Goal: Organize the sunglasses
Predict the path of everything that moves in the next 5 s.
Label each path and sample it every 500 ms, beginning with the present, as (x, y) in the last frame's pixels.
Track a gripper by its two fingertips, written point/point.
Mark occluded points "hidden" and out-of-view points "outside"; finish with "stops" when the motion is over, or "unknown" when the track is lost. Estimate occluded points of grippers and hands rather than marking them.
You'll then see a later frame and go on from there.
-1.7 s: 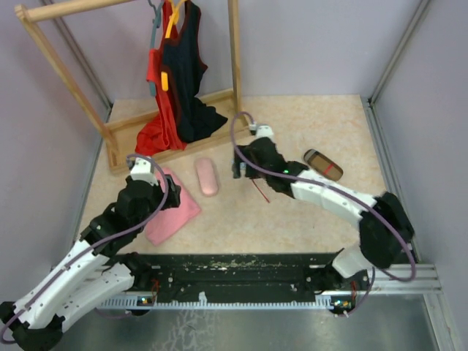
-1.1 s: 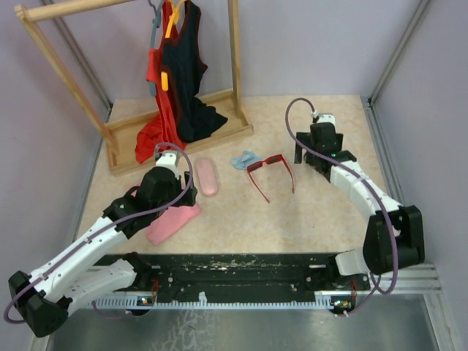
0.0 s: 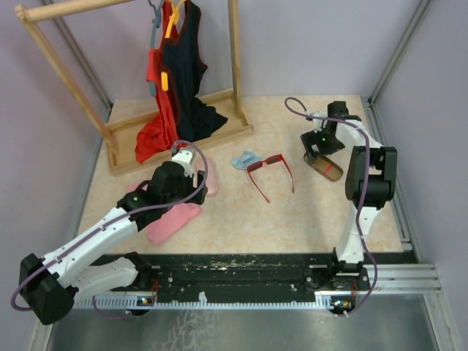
brown plaid glasses case: (323, 167) (321, 164) (319, 162) (286, 174) (251, 197) (246, 209) (245, 214) stops
robot's left gripper: (186, 184)/(206, 189) (186, 184)/(207, 189) (184, 183)/(205, 188) (176, 184)/(197, 187) (166, 188)/(187, 189) (166, 198)/(185, 196) (169, 200)/(188, 198) (205, 197)/(214, 198) (225, 191)/(227, 191) (232, 208)/(234, 209) (230, 216)/(231, 216)
robot's right gripper: (309, 162)/(328, 154) (310, 165)/(323, 160) (309, 157)/(323, 154) (276, 163)/(286, 159) (243, 197)/(250, 187) (236, 221)/(242, 208) (229, 218)/(239, 198) (254, 214)/(257, 213) (263, 225)/(263, 225) (257, 217)/(258, 217) (252, 214)/(252, 214)

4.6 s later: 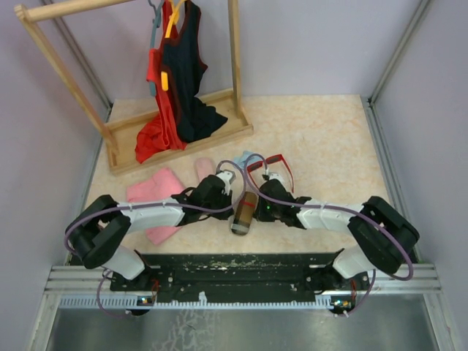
brown plaid glasses case: (244, 213) (242, 213) (242, 213) (242, 213) (242, 213) (243, 210) (245, 201) (248, 193) (246, 183) (234, 186) (235, 194)
robot's left gripper: (232, 212)/(233, 213) (229, 215)/(231, 215) (220, 195)/(237, 199) (220, 197)/(242, 200) (181, 185)/(204, 184) (174, 194)/(196, 193) (174, 196)/(196, 195) (177, 197)/(198, 196) (192, 181)/(210, 192) (210, 173)/(217, 207) (226, 176)/(228, 213)
robot's right gripper: (255, 215)/(255, 215) (252, 214)/(252, 214) (263, 200)/(276, 202) (272, 207)/(287, 211) (238, 201)/(262, 202) (232, 207)/(254, 205) (234, 213)/(252, 210) (235, 211)/(251, 208) (239, 181)/(251, 175) (237, 198)/(237, 176) (238, 207)/(235, 182)

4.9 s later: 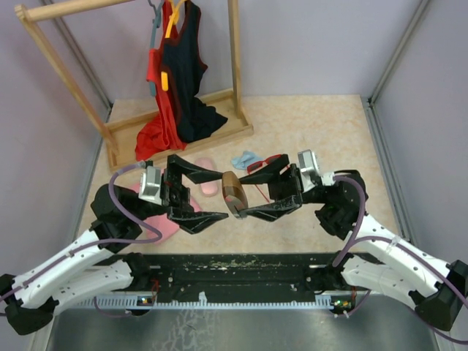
brown plaid glasses case: (235, 195) (233, 192) (232, 190) (227, 166) (230, 160) hidden hidden (241, 200) (241, 202) (241, 206) (241, 208)
robot's left gripper: (225, 176)/(228, 212) (231, 177)/(231, 212) (230, 179)/(231, 203) (218, 159)/(227, 176) (211, 152)/(229, 163) (190, 156)/(214, 166) (141, 170)/(170, 170) (136, 172)/(166, 171) (139, 174)/(168, 173) (140, 174)/(169, 174) (143, 175)/(171, 174)
robot's right gripper: (239, 207)/(236, 182) (236, 206)/(233, 182) (235, 202)/(233, 178) (230, 174)/(237, 157) (232, 164)/(245, 154) (247, 170)/(261, 161) (248, 194)/(259, 181) (243, 204)/(246, 191) (243, 207)/(245, 194) (238, 215)/(242, 196) (224, 223)/(235, 201)

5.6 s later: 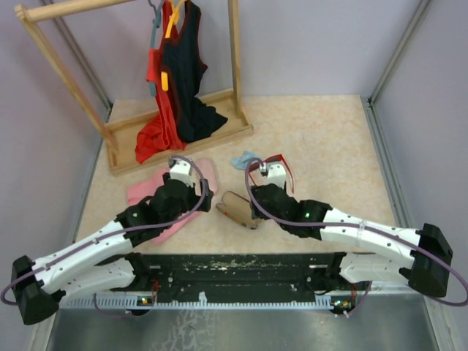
light blue cleaning cloth: (246, 160) (246, 160) (246, 160) (246, 160) (246, 160) (246, 160) (246, 160) (247, 160) (247, 160) (249, 158) (254, 147)
robot's left gripper: (189, 188)/(212, 192) (195, 187)/(216, 192) (193, 187)/(214, 191) (192, 186)/(213, 190) (191, 187)/(212, 191) (191, 187)/(212, 191) (190, 186)/(211, 190) (192, 193)/(213, 196) (189, 200)/(208, 202) (188, 202)/(208, 204) (194, 206)/(211, 209)
robot's right gripper: (252, 204)/(268, 200) (259, 220)/(271, 220) (263, 214)/(269, 215) (263, 211)/(265, 211) (264, 205)/(264, 205) (257, 197)/(258, 196) (259, 185)/(264, 184) (248, 163)/(258, 159) (234, 162)/(243, 156) (241, 162)/(243, 161) (245, 136)/(245, 136)

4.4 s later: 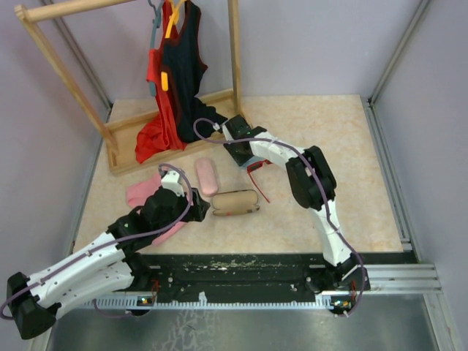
brown plaid glasses case: (235, 203) (235, 203) (235, 203) (236, 203) (237, 202) (243, 201) stops
light blue cleaning cloth: (248, 159) (251, 152) (265, 128) (264, 212) (257, 226) (257, 224) (258, 222) (259, 224) stops
robot's left gripper: (189, 201)/(208, 203) (191, 204)/(209, 206) (202, 213)/(217, 217) (206, 224)/(218, 228) (213, 215)/(224, 219) (221, 208)/(231, 212) (217, 205)/(232, 212) (208, 209)/(223, 214) (215, 221)/(229, 226) (240, 220)/(255, 227) (242, 222)/(254, 225)
robot's right gripper: (240, 163)/(244, 160) (243, 148)/(243, 147) (264, 127)/(264, 127) (268, 217)/(268, 217) (254, 223)/(254, 223) (254, 217)/(255, 217) (254, 216)/(254, 215) (251, 220)/(254, 219) (274, 221)/(285, 219) (280, 214)/(288, 214) (281, 214)/(289, 214)

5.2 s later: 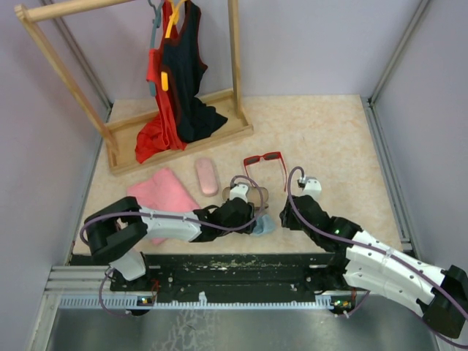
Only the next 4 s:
light blue cleaning cloth: (262, 225) (256, 227) (248, 228) (235, 228) (231, 228) (231, 228) (232, 229) stops
robot's left gripper: (245, 220)/(256, 223) (251, 222)/(251, 222) (234, 222)/(234, 222) (217, 219)/(217, 219) (213, 219)/(213, 219) stops
robot's right gripper: (281, 214)/(289, 214) (281, 215)/(289, 215) (273, 220)/(280, 219) (260, 224)/(270, 222) (244, 220)/(250, 217) (236, 221)/(242, 218) (239, 225)/(242, 224) (248, 228)/(248, 228) (254, 235)/(254, 235)

